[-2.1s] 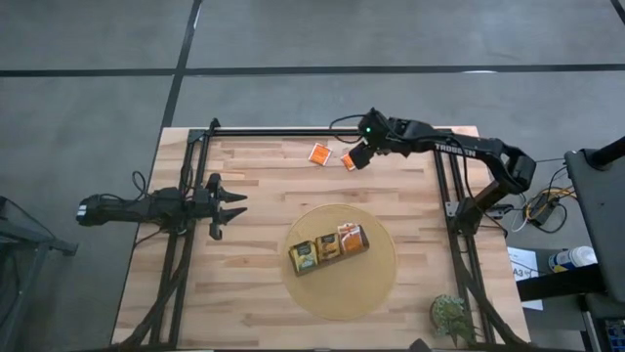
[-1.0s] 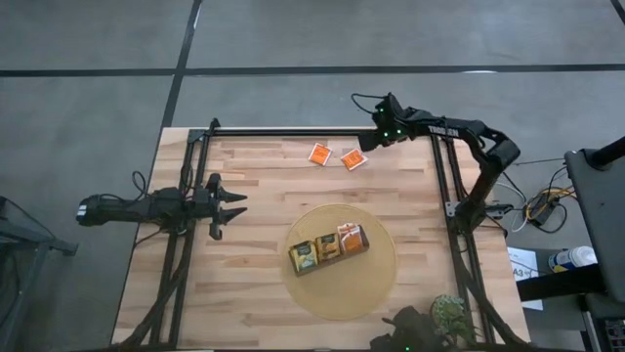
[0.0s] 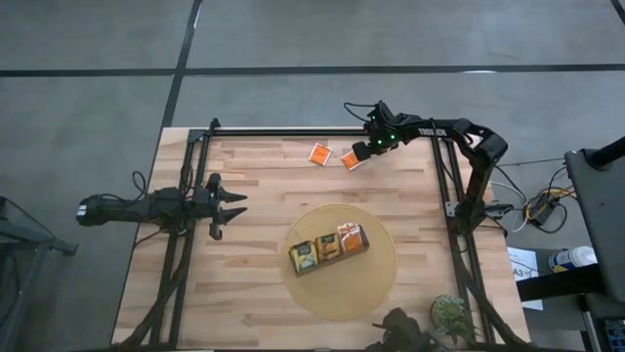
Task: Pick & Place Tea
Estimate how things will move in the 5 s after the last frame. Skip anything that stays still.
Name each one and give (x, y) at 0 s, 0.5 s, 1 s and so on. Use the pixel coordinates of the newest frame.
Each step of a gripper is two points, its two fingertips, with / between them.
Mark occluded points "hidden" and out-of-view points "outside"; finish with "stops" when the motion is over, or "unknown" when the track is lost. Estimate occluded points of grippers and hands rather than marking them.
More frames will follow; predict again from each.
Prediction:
orange tea bag: (353, 159) (353, 159) (353, 158) (355, 167) (355, 180) (355, 196) (355, 224) (355, 238) stops
robot's right gripper: (356, 156)/(363, 154) (353, 160)/(360, 156) (360, 160)/(361, 160) (362, 162)/(362, 162) (359, 161)/(359, 161) (360, 187)/(360, 187) (365, 217)/(365, 217) (366, 232)/(366, 232) (363, 239)/(363, 239) stops

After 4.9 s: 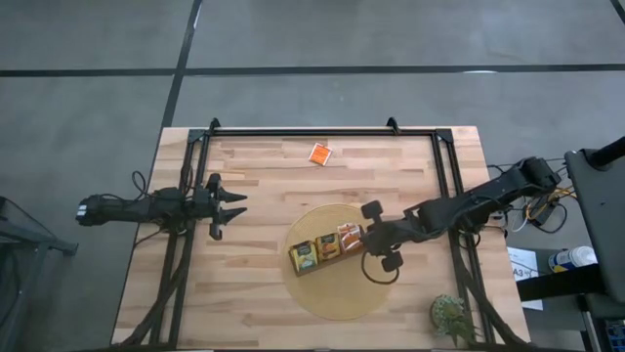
robot's right gripper: (360, 240)/(360, 240) (357, 242)/(357, 241) (352, 240)/(352, 240) (356, 232)/(355, 228) (352, 226)/(351, 212) (355, 216)/(348, 202) (342, 180)/(339, 165) (325, 130)/(329, 114) (325, 126)/(333, 123) (323, 143)/(331, 140) (321, 144)/(328, 137)

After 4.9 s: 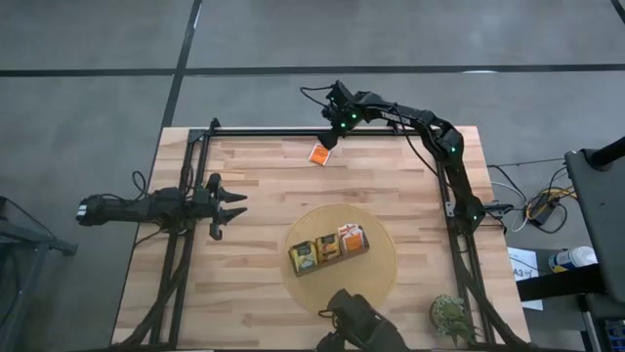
orange tea bag: (320, 154) (320, 154) (321, 155) (323, 156) (325, 156) (329, 157) (323, 169) (334, 198) (344, 226) (351, 243) (351, 241)
robot's right gripper: (321, 144)/(329, 138) (320, 149)/(327, 143) (321, 152)/(327, 144) (322, 155)/(328, 147) (326, 158)/(330, 153) (330, 158)/(330, 158) (328, 162)/(328, 162) (349, 195)/(349, 195) (353, 233)/(353, 233) (356, 236)/(356, 235) (356, 230)/(356, 230)

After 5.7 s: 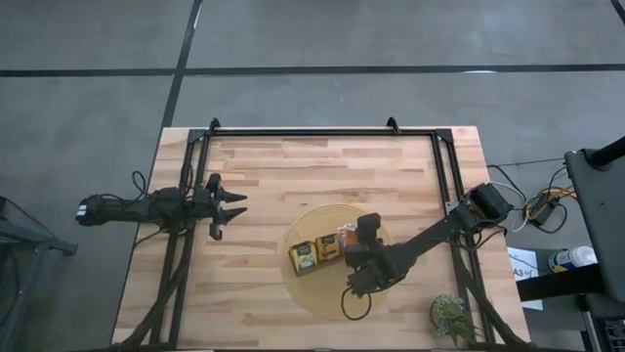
orange tea bag: (353, 241) (353, 241) (353, 241) (353, 241) (353, 241) (353, 241) (353, 241) (351, 241) (344, 241) (339, 231) (337, 216)
orange tea bag: (351, 239) (350, 240) (350, 241) (350, 241) (351, 241) (352, 242) (353, 242) (351, 242) (344, 242) (339, 232) (337, 217)
wooden tea organizer box: (329, 249) (329, 249) (329, 249) (329, 249) (329, 249) (329, 249) (329, 249) (327, 250) (320, 249) (314, 236) (313, 220)
round woven placemat: (339, 261) (339, 261) (339, 261) (339, 261) (339, 261) (339, 261) (339, 261) (337, 261) (329, 260) (324, 248) (322, 234)
robot's right gripper: (357, 230)/(357, 230) (357, 234)/(356, 227) (352, 244)/(352, 233) (350, 233)/(351, 225) (356, 241)/(356, 234) (359, 247)/(360, 241) (343, 301)/(340, 296) (350, 289)/(350, 289) (342, 293)/(342, 293) (329, 278)/(329, 277) (326, 261)/(326, 261)

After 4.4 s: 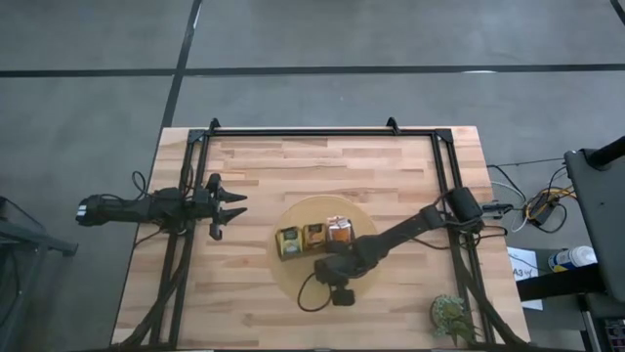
orange tea bag: (340, 234) (337, 219) (337, 211) (338, 205) (339, 211) (338, 216) stops
orange tea bag: (340, 235) (337, 220) (337, 212) (338, 206) (339, 212) (338, 217) stops
wooden tea organizer box: (314, 240) (314, 223) (314, 214) (314, 207) (315, 212) stops
round woven placemat: (324, 251) (323, 237) (323, 228) (324, 221) (324, 226) (322, 230) stops
robot's right gripper: (330, 279)/(330, 279) (327, 263)/(327, 263) (325, 253)/(325, 253) (324, 249)/(324, 249) (325, 261)/(325, 261) (320, 268)/(320, 268) (318, 266)/(318, 266) (311, 263)/(311, 263) (325, 257)/(325, 257) (357, 229)/(357, 229) (393, 213)/(393, 213)

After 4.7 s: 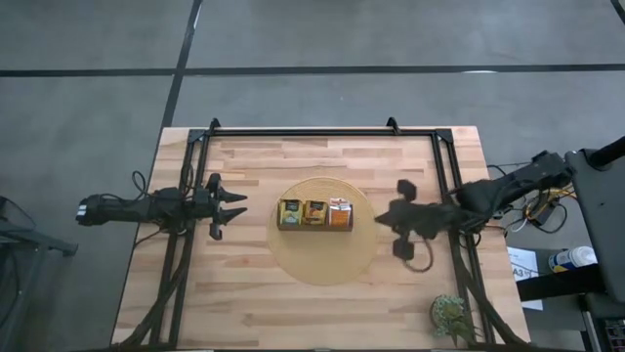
robot's right gripper: (375, 222)/(375, 222) (395, 215)/(395, 215) (440, 222)/(439, 222) (430, 232)/(430, 232) (404, 237)/(404, 237) (398, 236)/(398, 236) stops

